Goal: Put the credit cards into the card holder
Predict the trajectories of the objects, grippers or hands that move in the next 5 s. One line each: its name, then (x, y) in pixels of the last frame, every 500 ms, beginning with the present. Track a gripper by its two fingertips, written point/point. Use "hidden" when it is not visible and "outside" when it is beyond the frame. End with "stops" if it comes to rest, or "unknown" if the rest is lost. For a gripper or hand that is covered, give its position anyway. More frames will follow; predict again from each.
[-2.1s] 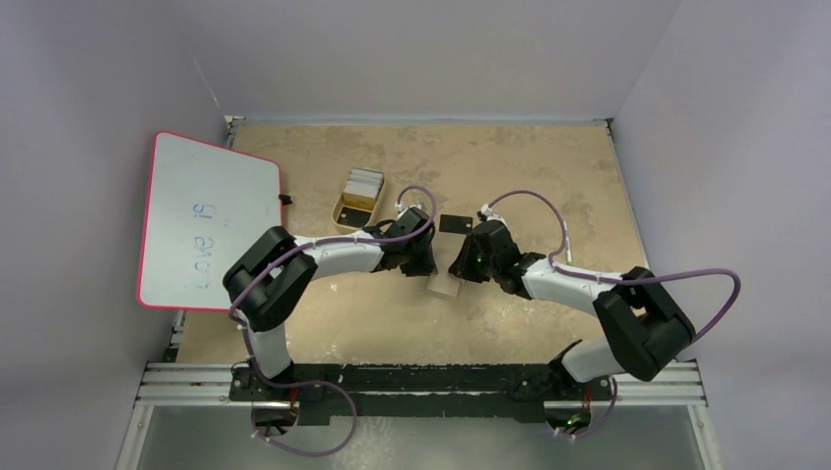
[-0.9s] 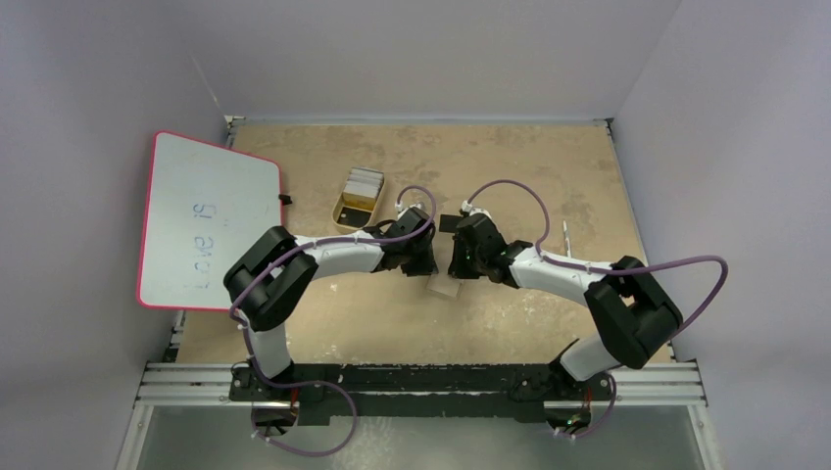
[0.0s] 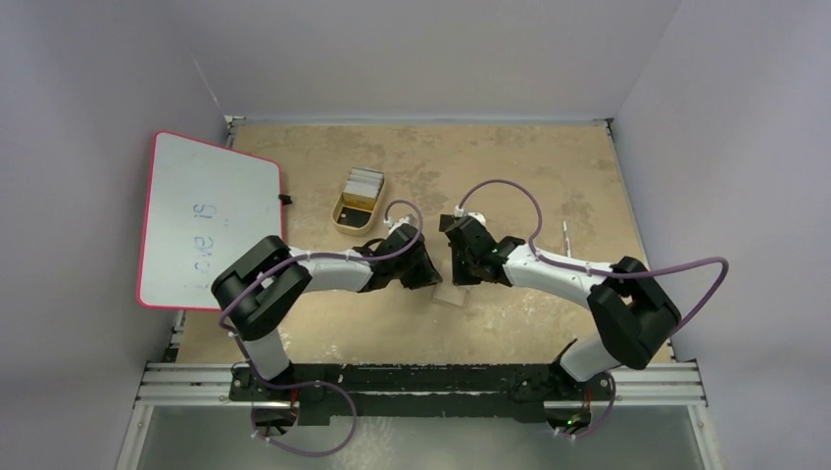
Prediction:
robot's right gripper: (455, 279)/(456, 279) (457, 280)/(459, 280) (459, 274)/(463, 274) (463, 277)/(466, 277) (462, 280)/(469, 280) (462, 281)/(464, 281) (463, 282)/(463, 282) (453, 281)/(453, 281) (470, 272)/(472, 272) stops

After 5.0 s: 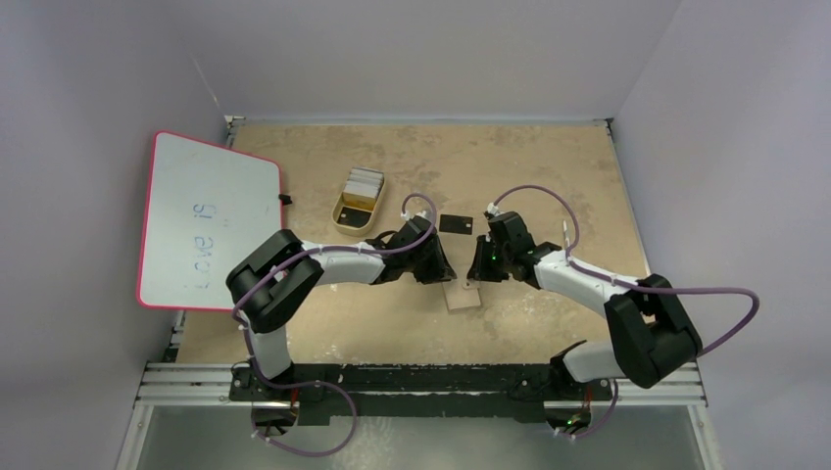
beige card holder: (461, 290) (461, 290) (461, 290) (461, 290) (461, 290) (457, 290) (445, 292) (435, 296) stops
robot's left gripper: (449, 277)/(454, 275) (449, 277)/(454, 275) (449, 277)/(454, 275) (449, 277)/(454, 275) (449, 277)/(454, 275) (448, 276)/(453, 274) (445, 273)/(450, 272) (428, 274)/(433, 272) (415, 281)/(421, 279) (413, 288)/(418, 287) (418, 290)/(422, 289)
robot's right gripper: (469, 275)/(471, 276) (469, 274)/(472, 274) (467, 279)/(470, 279) (464, 283)/(466, 283) (464, 283)/(466, 283) (460, 288)/(461, 288) (451, 294)/(451, 294) (435, 295)/(435, 295) (438, 294)/(442, 294) (440, 287)/(442, 287) (438, 288)/(438, 288)

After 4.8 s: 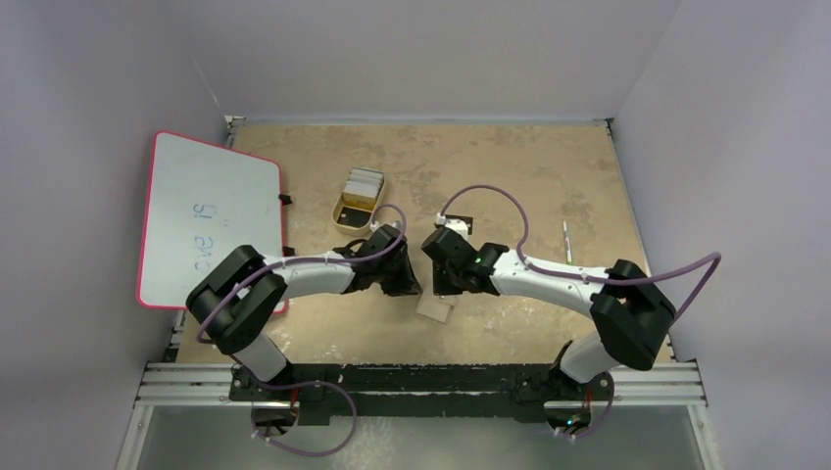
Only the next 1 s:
robot's left gripper: (418, 291)/(421, 290) (401, 247)/(414, 243) (330, 201)/(359, 194)
robot's right gripper: (437, 288)/(437, 288) (446, 265)/(456, 265) (492, 214)/(529, 223)

